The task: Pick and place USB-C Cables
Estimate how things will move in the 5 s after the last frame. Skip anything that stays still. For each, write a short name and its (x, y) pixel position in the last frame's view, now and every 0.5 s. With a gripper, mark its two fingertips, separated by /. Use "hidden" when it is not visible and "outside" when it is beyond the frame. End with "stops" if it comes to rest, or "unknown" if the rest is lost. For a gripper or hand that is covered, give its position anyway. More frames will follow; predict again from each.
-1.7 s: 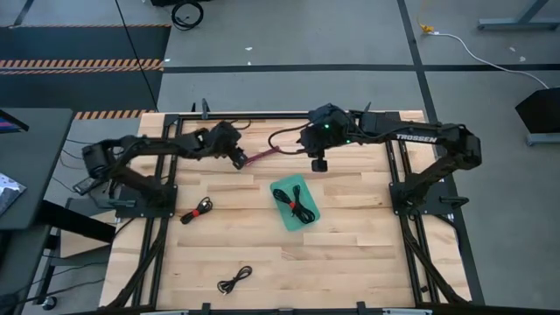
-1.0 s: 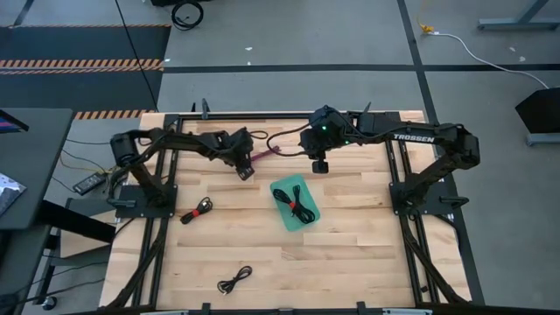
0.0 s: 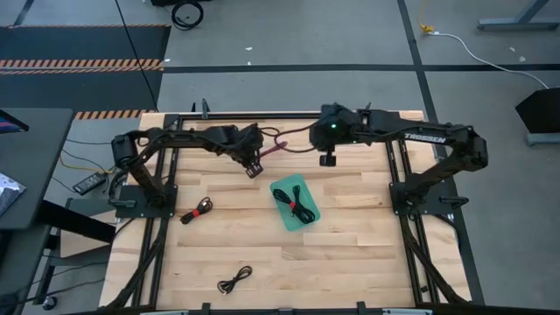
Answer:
purple bundled cable: (270, 151) (282, 177) (292, 197) (297, 203) stops
robot's left gripper: (254, 160)/(254, 161) (270, 176)/(270, 176) (278, 186)/(277, 187) (281, 192)/(281, 192) (282, 191)/(280, 194) (282, 183)/(278, 192) (282, 177)/(278, 189) (275, 175)/(273, 187) (231, 181)/(233, 193) (211, 199)/(215, 208) (211, 213)/(214, 219)
robot's right gripper: (310, 143)/(310, 136) (324, 126)/(326, 118) (324, 128)/(326, 120) (321, 132)/(322, 124) (320, 133)/(321, 125) (319, 135)/(320, 127) (319, 135)/(320, 128) (320, 140)/(320, 133) (321, 146)/(321, 138) stops

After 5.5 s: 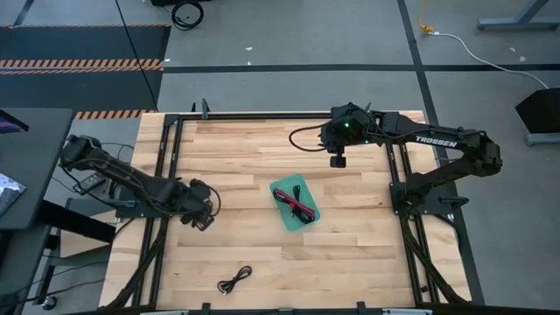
small black cable with red tie: (197, 210) (197, 210) hidden (199, 212) hidden hidden (268, 190) (279, 192) (287, 197) (295, 195) (297, 195)
robot's left gripper: (201, 208)/(204, 212) (195, 204)/(204, 214) (198, 210)/(205, 218) (200, 212)/(203, 216) (216, 208)/(218, 211) (250, 191)/(251, 196) (271, 182)/(272, 187) (284, 185)/(283, 190) (295, 197)/(294, 201) (301, 186)/(298, 196) (294, 200)/(290, 210)

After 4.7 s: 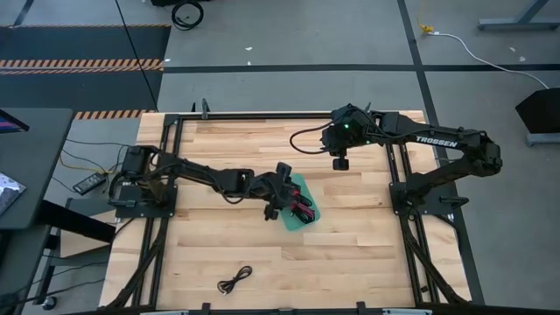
robot's left gripper: (299, 188)/(295, 199) (282, 208)/(280, 219) (247, 246)/(251, 255) (240, 269)/(247, 276) (232, 273)/(243, 286) (234, 271)/(237, 274) (251, 240)/(251, 242) (277, 208)/(277, 210) (297, 204)/(296, 205) (297, 209)/(295, 210) (300, 204)/(295, 213)
robot's right gripper: (320, 149)/(320, 142) (321, 149)/(321, 142) (320, 150)/(320, 143) (317, 150)/(317, 143) (317, 155)/(317, 147) (317, 155)/(317, 147) (321, 150)/(321, 143) (331, 144)/(331, 137) (338, 144)/(338, 137) stops

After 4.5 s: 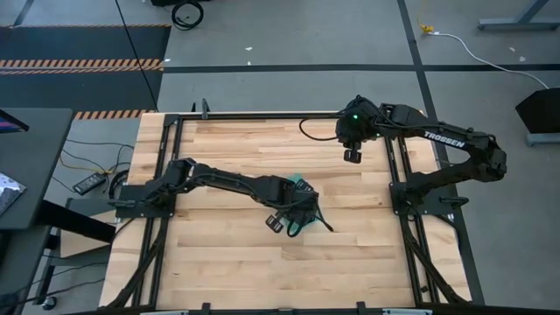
purple bundled cable: hidden hidden hidden (294, 202) (294, 203) (291, 205) (290, 207) (288, 218) (284, 218) (284, 206) (285, 195)
small black cable with red tie: hidden hidden hidden (297, 195) (297, 195) (295, 197) (294, 198) (295, 211) (291, 215) (290, 207) (291, 198)
teal plastic tray: (295, 202) (295, 202) (295, 202) (295, 202) (295, 202) (292, 204) (291, 204) (288, 214) (283, 214) (284, 202) (285, 192)
large black cable with red tie: (294, 205) (294, 205) (294, 205) (294, 205) (294, 205) (292, 207) (291, 207) (288, 218) (282, 218) (283, 206) (284, 196)
robot's left gripper: (297, 209)/(295, 210) (300, 204)/(295, 213) (287, 195)/(292, 204) (272, 194)/(281, 202) (273, 203)/(284, 208) (271, 206)/(281, 211) (271, 207)/(279, 212) (274, 210)/(276, 210) (275, 200)/(276, 201) (280, 186)/(280, 187) (285, 177)/(285, 178)

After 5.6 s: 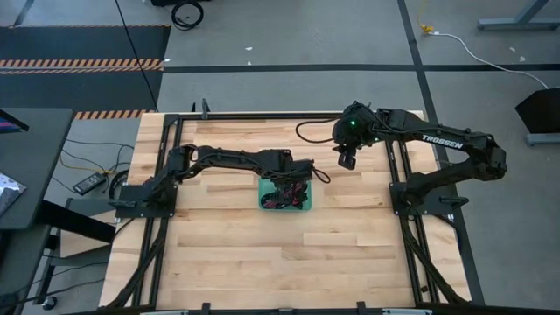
robot's left gripper: (286, 178)/(286, 179) (285, 175)/(285, 177) (285, 172)/(285, 174) (285, 167)/(285, 176) (285, 162)/(285, 172) (290, 164)/(292, 174) (310, 158)/(311, 167) (339, 150)/(338, 157) (328, 146)/(328, 154) (288, 143)/(289, 151) (242, 154)/(243, 163)
robot's right gripper: (333, 150)/(334, 143) (333, 150)/(334, 143) (333, 150)/(334, 143) (333, 150)/(334, 143) (333, 150)/(334, 143) (338, 160)/(339, 154) (334, 160)/(334, 154) (344, 160)/(344, 153) (353, 152)/(353, 145) (364, 149)/(363, 141) (365, 150)/(364, 142)

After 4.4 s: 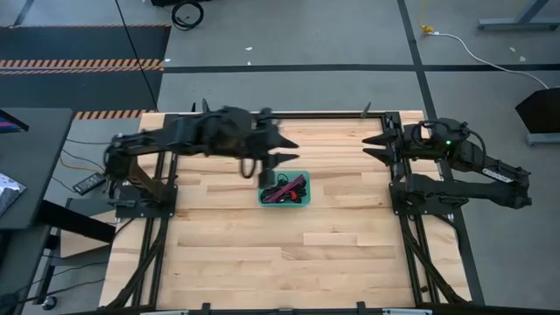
robot's left gripper: (299, 144)/(300, 153) (243, 146)/(243, 155) (231, 157)/(232, 165) (227, 168)/(227, 175) (229, 177)/(229, 184) stops
robot's right gripper: (362, 149)/(361, 141) (365, 150)/(364, 142) (364, 151)/(363, 143) (347, 161)/(346, 154) (347, 176)/(345, 169) (341, 176)/(340, 169) (343, 180)/(342, 173) stops

